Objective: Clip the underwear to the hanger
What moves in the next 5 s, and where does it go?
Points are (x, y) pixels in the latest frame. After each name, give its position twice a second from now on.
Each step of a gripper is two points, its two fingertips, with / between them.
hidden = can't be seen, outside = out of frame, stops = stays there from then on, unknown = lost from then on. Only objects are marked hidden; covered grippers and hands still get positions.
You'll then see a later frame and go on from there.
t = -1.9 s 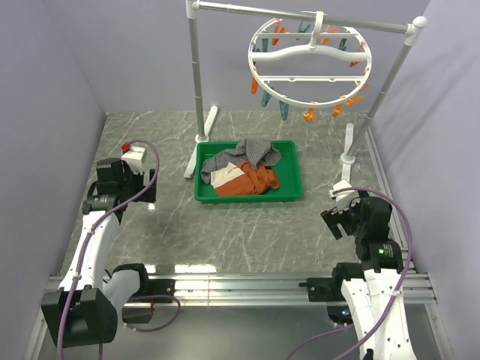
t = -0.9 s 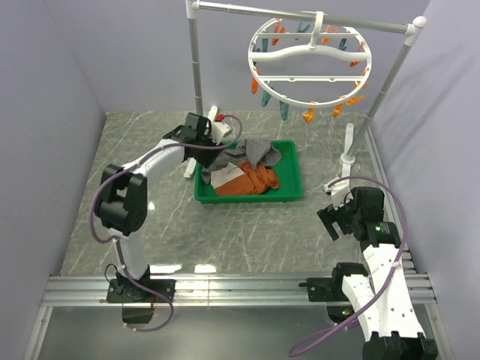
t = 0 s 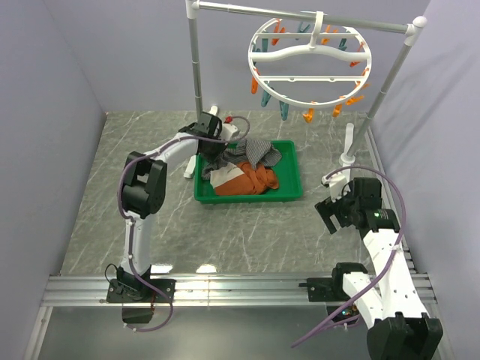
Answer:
grey striped underwear: (242, 155) (229, 146) (225, 168) (220, 211) (215, 228) (212, 229) (212, 229) (212, 229) (212, 229) (212, 228) (217, 213)
robot's left gripper: (217, 161)/(217, 161) (218, 128)/(218, 128) (215, 159)/(215, 159) (214, 188)/(214, 188) (196, 204)/(196, 204) (173, 198)/(180, 207) (171, 223)/(170, 239) (179, 231)/(174, 246) (182, 231)/(175, 245) (181, 238)/(179, 242) (182, 204)/(182, 204)
robot's right gripper: (325, 221)/(347, 207) (323, 219)/(344, 204) (318, 222)/(337, 205) (317, 223)/(334, 204) (304, 230)/(314, 210) (278, 246)/(277, 225) (265, 245)/(259, 228) (261, 244)/(256, 236) (257, 239)/(257, 239) (255, 237)/(255, 237) (260, 200)/(260, 200)

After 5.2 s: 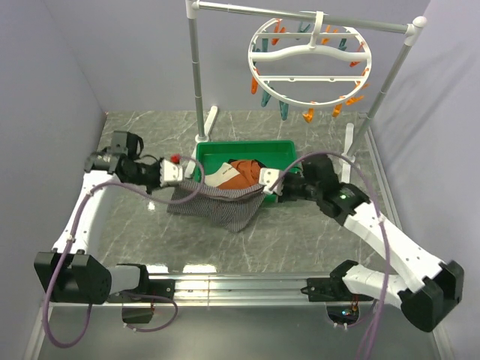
grey striped underwear: (220, 205) (236, 211) (234, 242) stops
robot's left gripper: (179, 185)/(179, 185) (182, 209)/(182, 209) (189, 217)/(189, 217) (198, 212)/(198, 212) (182, 193)/(190, 202) (176, 163)/(189, 183) (219, 118)/(232, 139) (254, 117)/(265, 133) (287, 130)/(297, 150) (299, 121)/(314, 138) (257, 114)/(272, 129)
robot's right gripper: (269, 185)/(269, 185) (293, 198)/(293, 198) (290, 214)/(290, 214) (281, 206)/(281, 206) (280, 204)/(284, 193) (286, 193)/(301, 174) (304, 160)/(327, 148) (312, 134)/(334, 131) (316, 124)/(336, 121) (312, 125)/(331, 121) (304, 124)/(321, 119)

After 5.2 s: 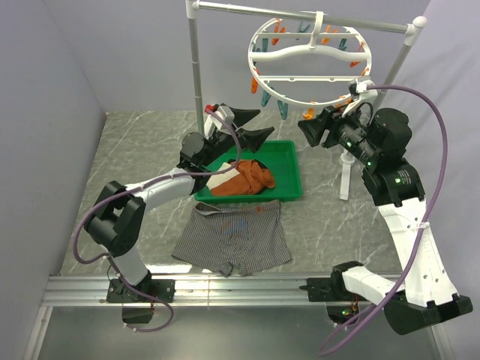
white round clip hanger: (310, 63) (310, 63) (310, 63) (310, 63) (310, 60) (298, 56) (294, 54) (294, 52) (297, 52) stops
robot's left gripper: (260, 111)/(273, 127) (264, 102)/(275, 115) (257, 99)/(268, 109) (262, 97)/(270, 106) (266, 104)/(268, 107) (263, 105)/(265, 107) (262, 106)/(264, 108) (263, 107)/(265, 109) (261, 106)/(265, 112) (210, 145)/(214, 163) (191, 215)/(186, 234)
robot's right gripper: (298, 121)/(315, 116) (272, 121)/(288, 116) (266, 115)/(281, 111) (262, 113)/(278, 112) (260, 110)/(278, 110) (260, 101)/(277, 104) (259, 97)/(274, 102) (261, 93)/(273, 99) (268, 94)/(268, 94) (270, 90)/(270, 90) (271, 90)/(271, 90)

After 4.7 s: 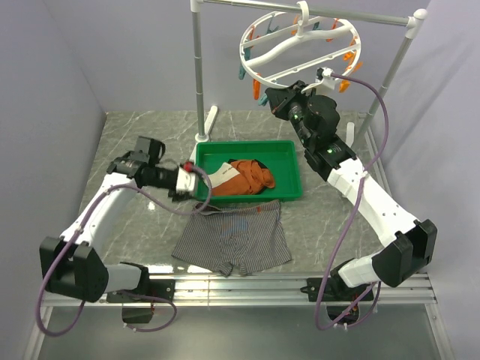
grey striped underwear: (234, 238) (234, 238) (234, 238) (234, 238) (234, 238) (240, 241) (241, 241) (241, 241) (240, 241) (240, 239) (247, 229)
robot's left gripper: (204, 180)/(201, 198) (187, 212)/(188, 231) (186, 201)/(192, 216) (198, 204)/(200, 211) (201, 216)/(201, 216) (228, 223)/(228, 223) (236, 217)/(237, 230) (231, 213)/(235, 232) (230, 214)/(235, 233) (234, 219)/(234, 219) (235, 188)/(235, 188)

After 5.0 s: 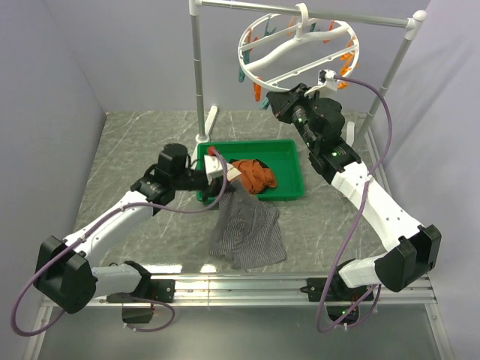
grey striped underwear: (247, 229) (245, 186) (249, 161) (252, 156) (253, 157) (255, 159) (255, 161) (256, 160) (257, 159) stops
robot's left gripper: (235, 188)/(235, 188) (250, 138)/(250, 138) (253, 118)/(253, 118) (255, 115)/(255, 115) (256, 113)/(256, 113) (259, 114)/(259, 114) (257, 121)/(257, 121) (259, 118)/(259, 118) (261, 114)/(261, 114) stops

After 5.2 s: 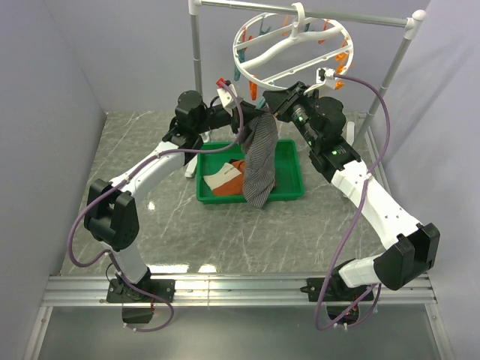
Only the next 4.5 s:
grey striped underwear: (259, 157) (260, 156) (258, 157) (256, 157) (249, 149) (239, 139) stops
robot's left gripper: (263, 111)/(263, 111) (264, 109)/(264, 109) (264, 110)/(264, 111) (253, 102)/(258, 111) (241, 92)/(248, 102) (224, 82)/(235, 95) (210, 103)/(224, 120) (234, 140)/(251, 160) (249, 142)/(261, 164) (243, 149)/(243, 150)
robot's right gripper: (265, 93)/(267, 94) (261, 94)/(269, 97) (256, 94)/(272, 99) (253, 106)/(272, 110) (259, 127)/(278, 125) (280, 142)/(300, 142) (285, 152)/(303, 155) (284, 152)/(295, 156) (286, 154)/(296, 159) (287, 149)/(294, 154)

